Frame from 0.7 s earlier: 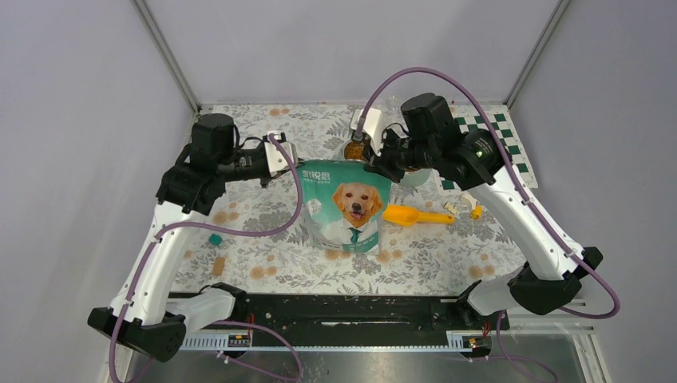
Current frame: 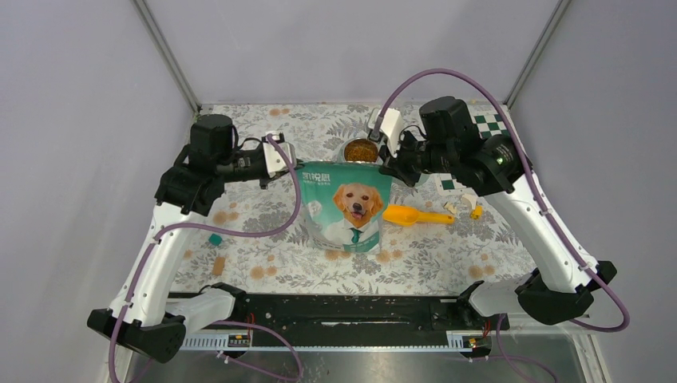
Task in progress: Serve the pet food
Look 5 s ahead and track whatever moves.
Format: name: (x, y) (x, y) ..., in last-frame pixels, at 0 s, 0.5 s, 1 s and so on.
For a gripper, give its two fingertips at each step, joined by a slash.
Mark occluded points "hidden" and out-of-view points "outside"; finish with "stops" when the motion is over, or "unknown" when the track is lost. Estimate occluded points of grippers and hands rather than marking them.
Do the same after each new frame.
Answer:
teal dog food bag: (345, 204) (345, 204) (344, 204) (343, 204) (343, 203) (344, 202) (342, 202) (340, 202) (340, 202) (329, 196) (305, 181)
robot's left gripper: (302, 163)/(302, 164) (311, 145)/(318, 177) (345, 146)/(348, 179) (365, 157)/(365, 171) (361, 171)/(361, 172) (344, 160)/(344, 161) (296, 158)/(296, 159) (238, 122)/(262, 149) (224, 116)/(257, 129) (214, 139)/(245, 142) (194, 176)/(227, 174)
robot's right gripper: (384, 170)/(384, 170) (388, 183)/(392, 173) (373, 176)/(373, 175) (372, 176)/(372, 176) (372, 173)/(372, 173) (373, 164)/(373, 164) (368, 167)/(368, 167) (354, 172)/(364, 149) (318, 165)/(321, 159) (310, 156)/(310, 156) (276, 129)/(276, 129)

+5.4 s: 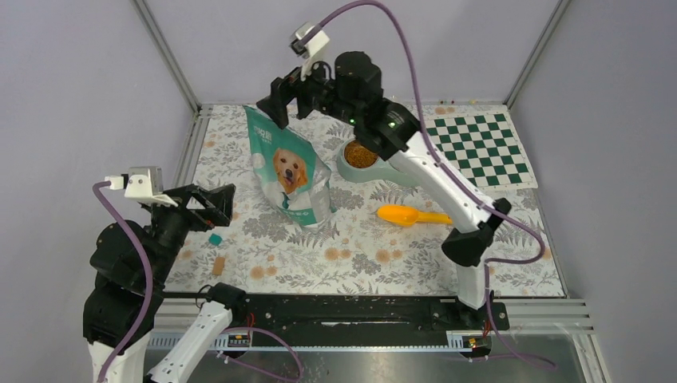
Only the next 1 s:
robot's left gripper: (197, 184)/(234, 183) (205, 195)/(240, 192) (212, 200)/(245, 198)
robot's right gripper: (257, 104)/(283, 80) (405, 152)/(442, 141) (504, 198)/(540, 200)

